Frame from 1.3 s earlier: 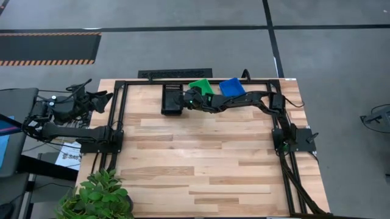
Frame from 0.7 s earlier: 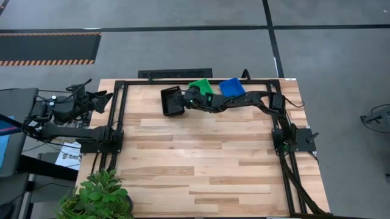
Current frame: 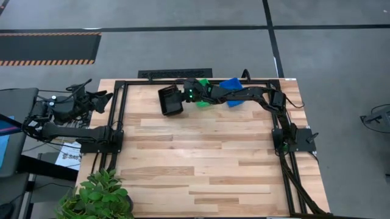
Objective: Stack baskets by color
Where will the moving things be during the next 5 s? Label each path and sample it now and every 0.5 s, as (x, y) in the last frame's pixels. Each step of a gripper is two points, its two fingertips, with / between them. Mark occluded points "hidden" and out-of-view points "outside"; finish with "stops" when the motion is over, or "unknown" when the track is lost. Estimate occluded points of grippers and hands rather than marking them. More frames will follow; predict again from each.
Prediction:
robot's left gripper: (107, 91)/(113, 93) (107, 92)/(113, 95) (104, 84)/(109, 87) (107, 85)/(113, 90) (113, 89)/(118, 95) (113, 93)/(118, 99) (130, 99)/(134, 105) (145, 107)/(148, 113) (147, 110)/(150, 116) stops
robot's right gripper: (173, 95)/(178, 94) (177, 102)/(182, 98) (205, 79)/(208, 71) (245, 91)/(247, 83) (263, 101)/(263, 95) (258, 108)/(259, 101) (246, 117)/(247, 111) (245, 119)/(246, 113) (243, 121)/(244, 115) stops

